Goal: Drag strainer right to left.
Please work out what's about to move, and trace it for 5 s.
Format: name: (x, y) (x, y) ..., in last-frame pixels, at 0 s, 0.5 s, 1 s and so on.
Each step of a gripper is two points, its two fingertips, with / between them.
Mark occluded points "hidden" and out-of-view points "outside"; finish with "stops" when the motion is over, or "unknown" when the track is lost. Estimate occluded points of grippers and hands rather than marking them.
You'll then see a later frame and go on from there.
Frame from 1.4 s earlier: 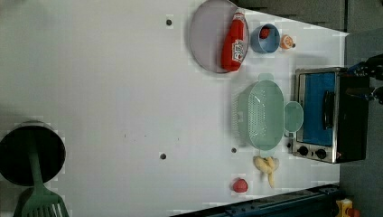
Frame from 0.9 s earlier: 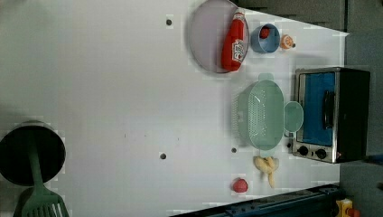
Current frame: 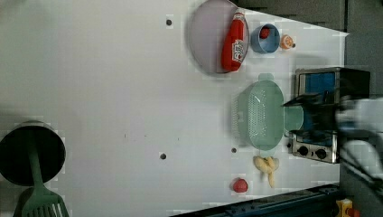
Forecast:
green oval strainer: (262, 115) (262, 115) (262, 115) (253, 117) (238, 120) (223, 124) (205, 122) (188, 120) (173, 119) (160, 120) (150, 122)
black robot gripper: (282, 105)/(289, 132) (252, 108)/(257, 133) (248, 102)/(251, 126) (239, 105)/(241, 129) (223, 108)/(225, 132) (206, 111)/(209, 137) (186, 107)/(188, 133) (167, 104)/(167, 132) (149, 104)/(150, 133) (134, 105)/(136, 136) (125, 110)/(130, 141)

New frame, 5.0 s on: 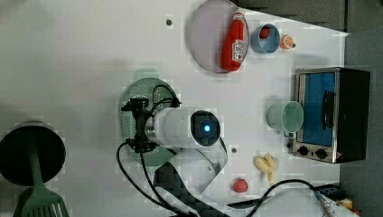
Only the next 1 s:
black robot gripper: (122, 108)/(127, 140) (177, 98)/(184, 131) (291, 77)/(298, 113)

